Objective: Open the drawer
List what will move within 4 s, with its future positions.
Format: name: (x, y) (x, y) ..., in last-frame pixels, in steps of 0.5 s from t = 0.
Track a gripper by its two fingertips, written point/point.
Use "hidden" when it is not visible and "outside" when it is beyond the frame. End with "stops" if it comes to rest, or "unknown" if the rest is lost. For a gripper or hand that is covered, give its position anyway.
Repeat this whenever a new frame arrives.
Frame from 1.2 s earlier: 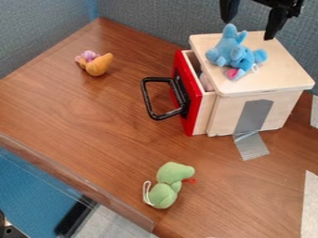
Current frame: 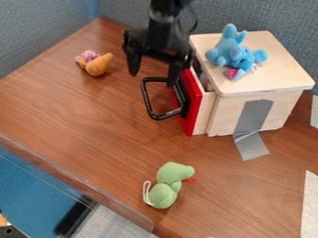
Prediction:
red-fronted wooden drawer: (219, 92) (219, 92) (211, 92) (204, 92) (204, 92) (204, 92) (204, 92) (189, 94) (180, 94)
pink plush bunny: (214, 75) (214, 75) (206, 75) (199, 76) (199, 76) (199, 76) (199, 76) (183, 76) (173, 77)
black robot gripper: (133, 76)/(170, 86) (129, 92)/(159, 101) (118, 103)/(137, 108) (108, 103)/(116, 106) (112, 102)/(130, 107) (113, 105)/(138, 110) (109, 109)/(137, 115) (100, 112)/(119, 116) (94, 114)/(108, 117)

